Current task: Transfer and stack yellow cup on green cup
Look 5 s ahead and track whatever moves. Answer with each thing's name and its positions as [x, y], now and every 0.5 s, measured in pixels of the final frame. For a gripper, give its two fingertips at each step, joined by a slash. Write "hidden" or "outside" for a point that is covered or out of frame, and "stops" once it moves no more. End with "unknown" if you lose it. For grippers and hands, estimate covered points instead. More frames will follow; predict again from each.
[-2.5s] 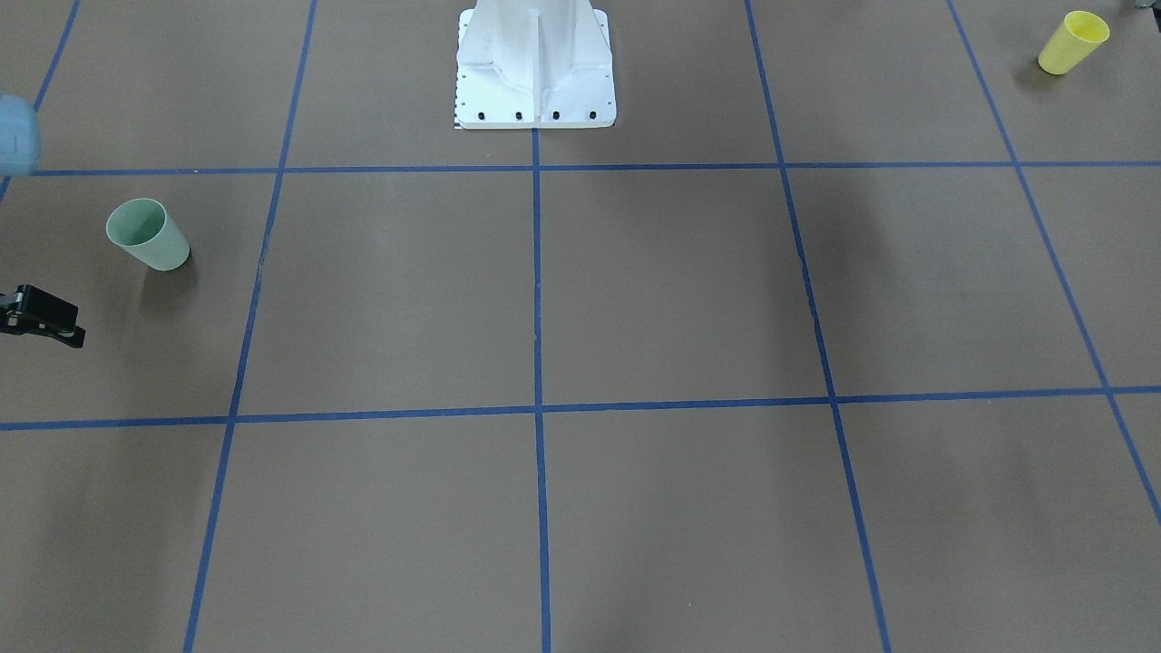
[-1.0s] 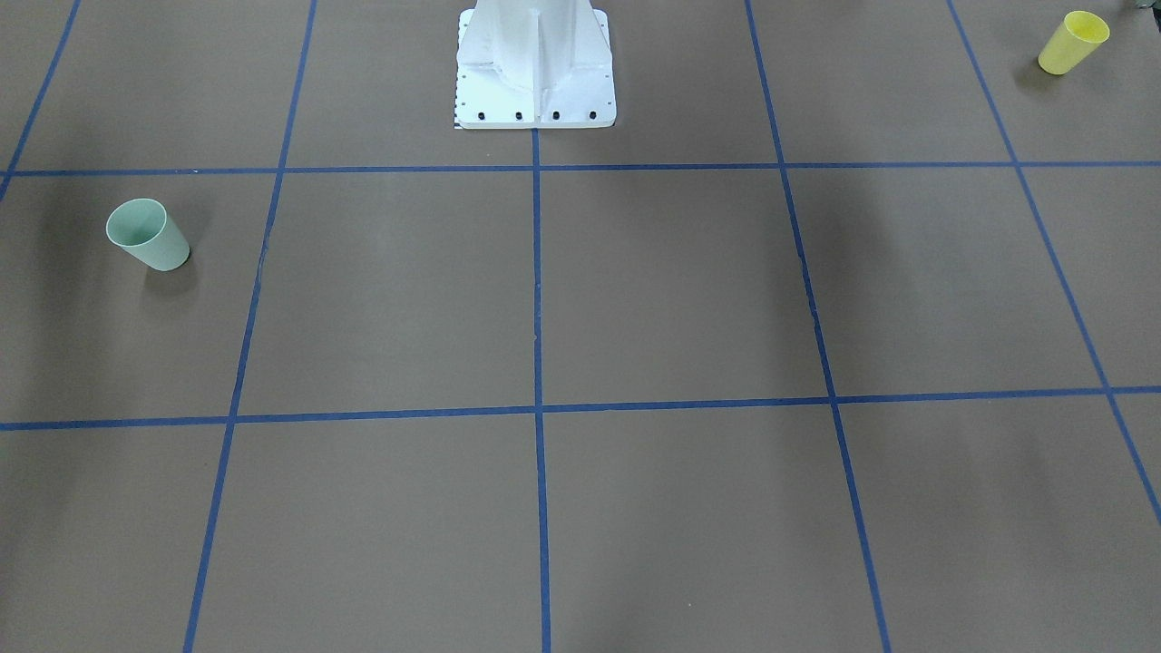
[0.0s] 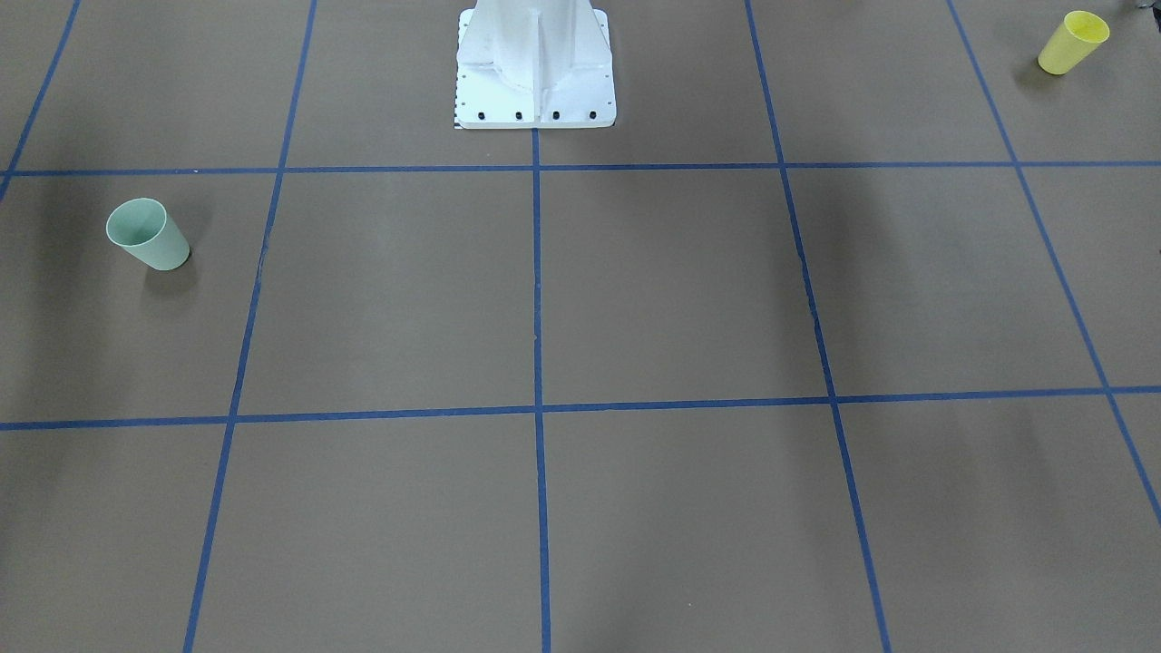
robot's left gripper: outside outside/[1130, 256] [1092, 263]/[1044, 294] [1063, 232]/[1039, 282] [1066, 135]/[1070, 193] [1079, 70]/[1108, 117] [1069, 54]/[1110, 90] [1062, 55]/[1099, 91] [1052, 41]/[1088, 76] [1052, 35]/[1089, 68] [1051, 35]/[1088, 66]
robot's right gripper: outside outside outside [8, 293]/outside [55, 292]/outside [84, 291]/[16, 304] [97, 296]/[28, 310] stops

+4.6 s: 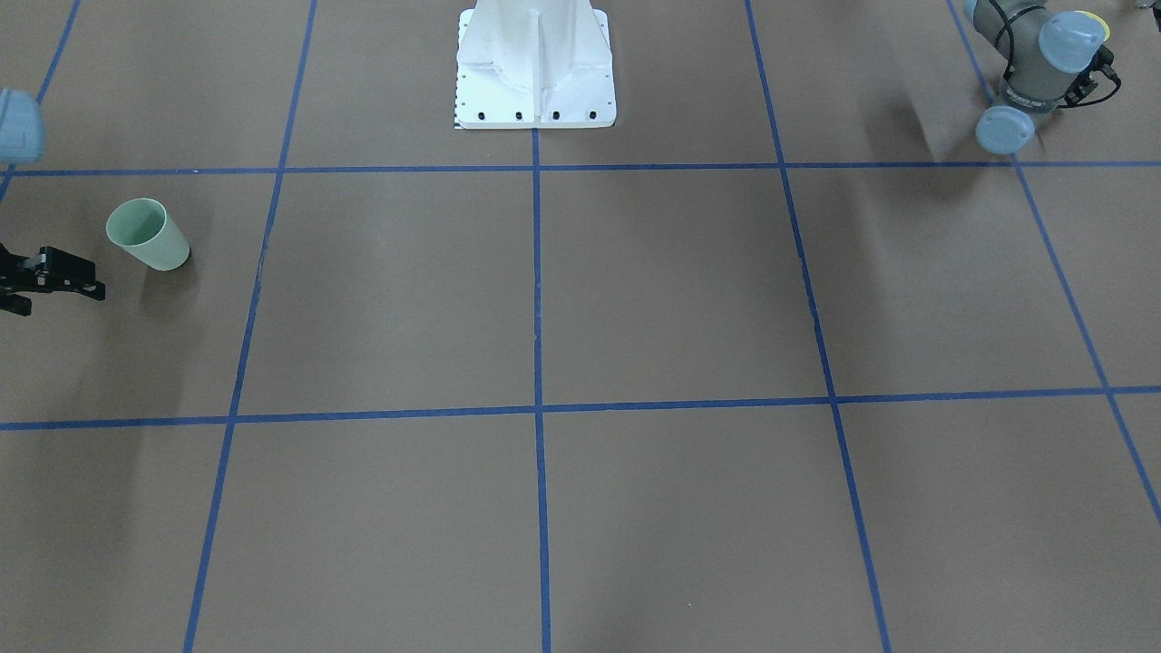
yellow cup: [1072, 42] [1072, 41] [1072, 40] hidden hidden hidden hidden [1119, 9] [1093, 33] [1081, 74] [1084, 128]
robot's left gripper: [1051, 34]/[1087, 66] [1049, 35]/[1086, 65] [1043, 31]/[1079, 60] [1062, 24]/[1090, 46] outside/[1135, 22] outside outside outside/[1128, 23] [1076, 23]/[1093, 55] [1042, 65]/[1058, 98] [1052, 124]/[1066, 161]
robot's right gripper: [101, 293]/[33, 308] [104, 291]/[36, 306] [105, 289]/[37, 304] [106, 288]/[38, 304] [108, 288]/[41, 303] [114, 289]/[46, 305] [120, 293]/[52, 310] stops

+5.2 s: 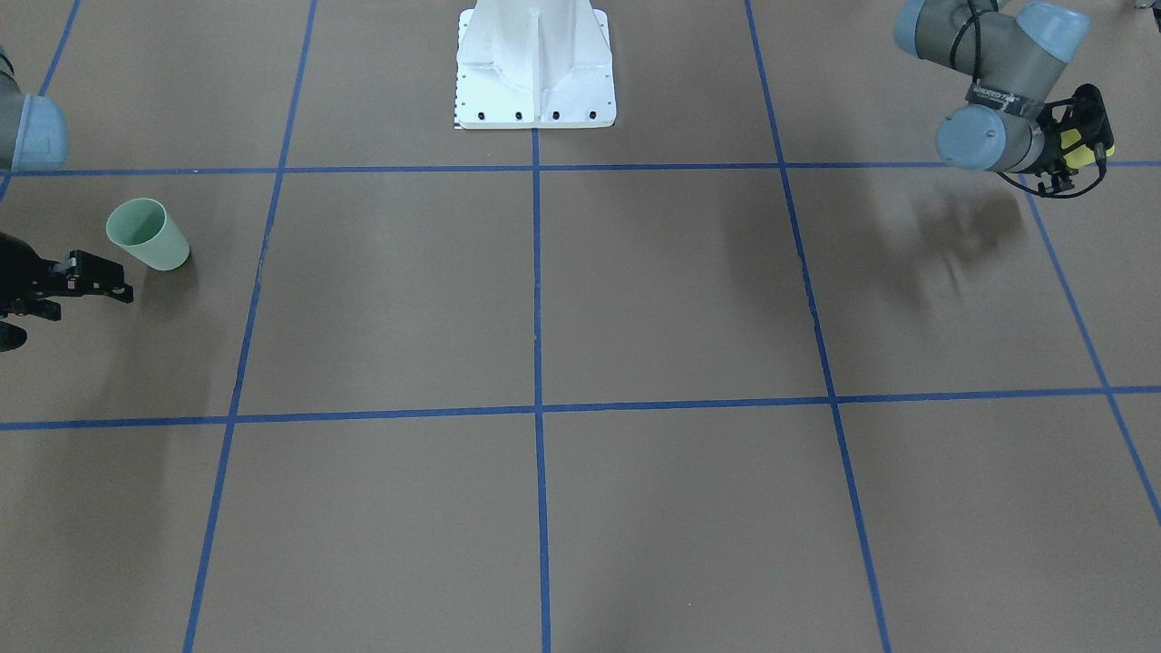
yellow cup: [1085, 147] [1095, 199] [1016, 258] [885, 322] [715, 365] [607, 354] [544, 319] [481, 283] [474, 274] [473, 268] [472, 263]
robot's left gripper: [1063, 133]/[1074, 172] [1088, 184]/[1084, 228] [1058, 253]/[1036, 296] [918, 321]/[875, 349] [722, 386]/[671, 384] [607, 382]/[559, 362] [521, 354]/[486, 321] [489, 314]/[464, 275] [491, 305]/[467, 266] [484, 298]/[461, 259] [482, 295]/[458, 256]
robot's right gripper: [130, 296]/[62, 313] [138, 296]/[71, 314] [142, 295]/[75, 315] [162, 321]/[94, 344] [211, 349]/[140, 373] [313, 340]/[244, 360] [390, 320]/[321, 338] [427, 296]/[360, 317] [458, 269]/[393, 289] [469, 259]/[408, 278] [466, 262]/[424, 275]

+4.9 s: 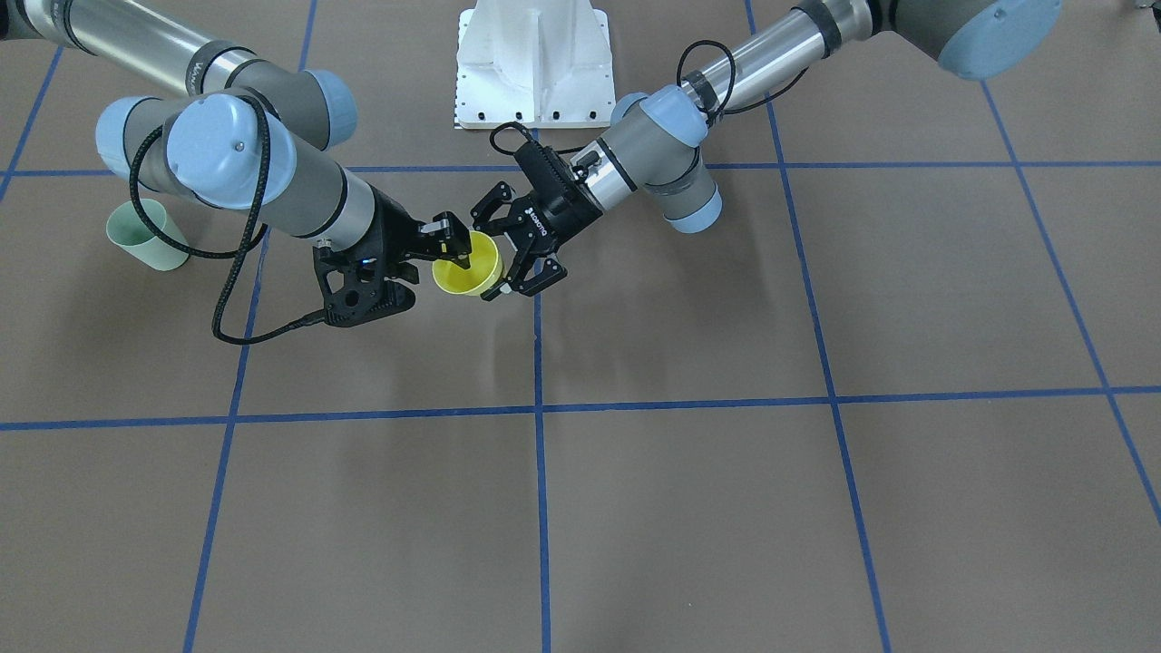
yellow cup: [472, 263] [472, 262] [473, 258] [475, 254] [447, 261] [317, 234] [178, 203] [129, 183] [121, 187] [117, 194] [116, 198]
robot's left gripper: [482, 295]/[459, 256] [481, 294]/[458, 255] [481, 293]/[458, 254] [480, 288]/[453, 242] [486, 285]/[455, 231] [488, 286]/[456, 232] [493, 294]/[458, 241] stops
robot's right gripper: [467, 261]/[420, 276] [466, 262]/[430, 274] [460, 264]/[441, 271] [451, 267]/[449, 268] [426, 270]/[424, 271] [306, 264]/[304, 264] [145, 201]/[143, 201] [96, 174]/[94, 174] [86, 186]/[84, 186] stops

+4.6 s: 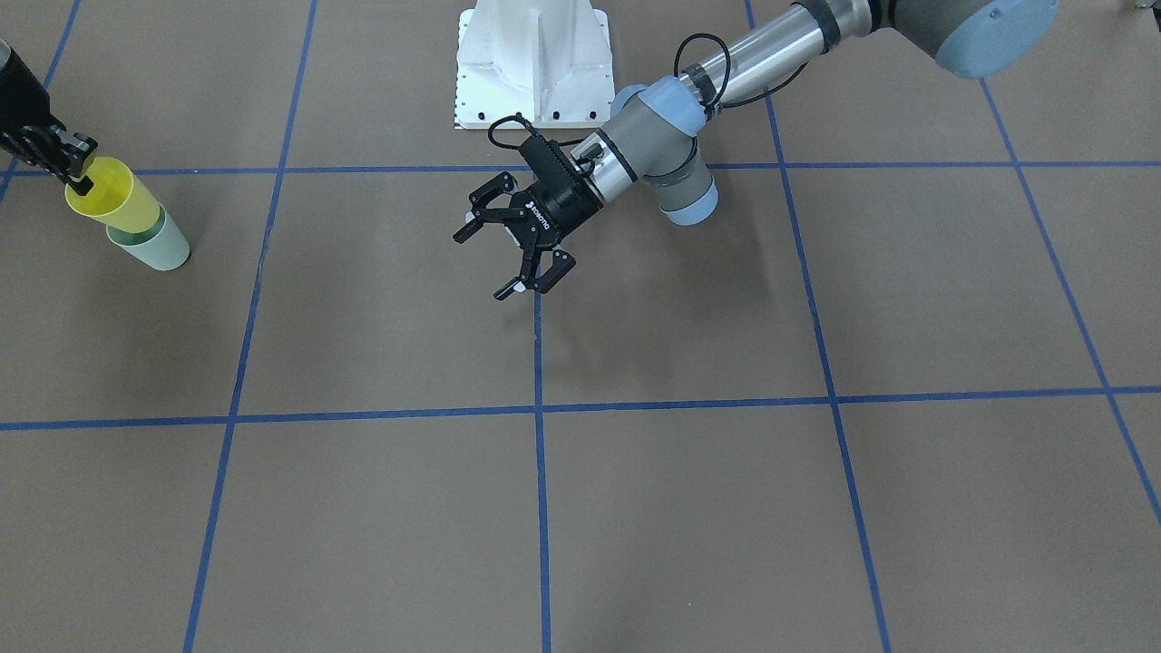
yellow cup: [116, 196] [116, 199] [121, 205] [133, 216] [143, 225] stops
robot's left gripper: [494, 295]/[458, 242] [494, 295]/[458, 242] [496, 297]/[458, 245] [525, 322]/[483, 274] [644, 426]/[583, 391] [775, 505]/[700, 485] [930, 515]/[850, 520] [1100, 482]/[1015, 481] outside/[1156, 414] outside outside
robot's right gripper: [84, 190]/[82, 189] [85, 193]/[82, 193] [93, 197]/[76, 193] [117, 213]/[56, 198] [138, 290]/[71, 276] [124, 355]/[50, 343] [45, 375]/outside outside outside outside outside

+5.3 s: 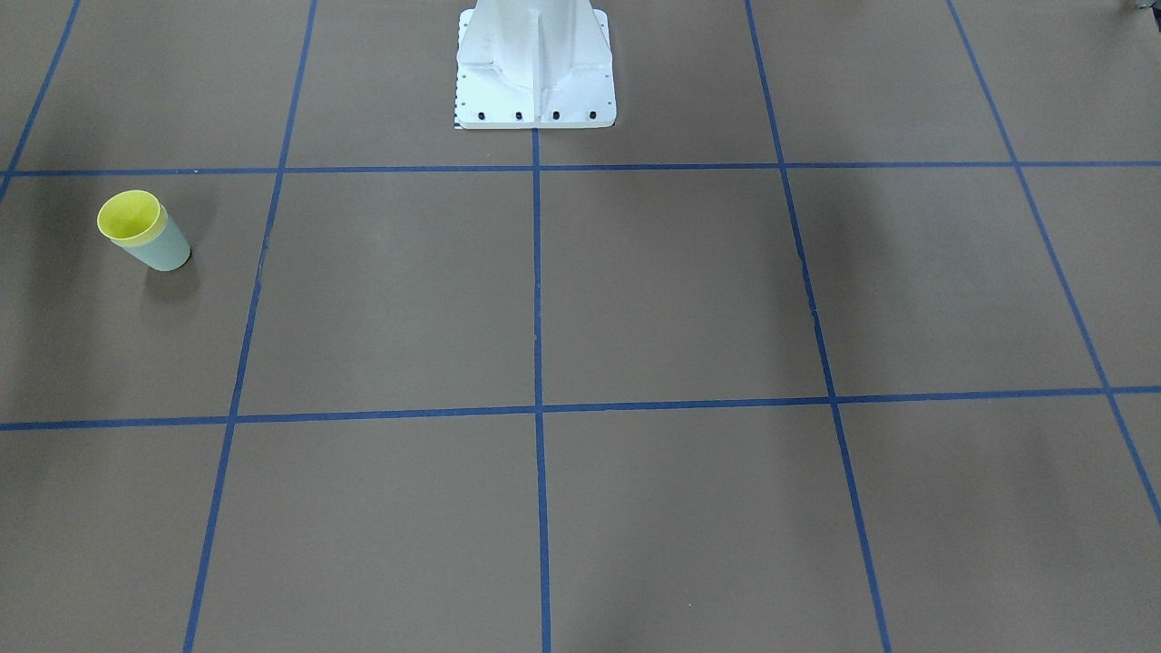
robot's left gripper: outside outside outside/[1155, 225] outside/[1138, 223] outside/[1140, 220] outside/[1144, 221] outside/[1159, 219] outside stops

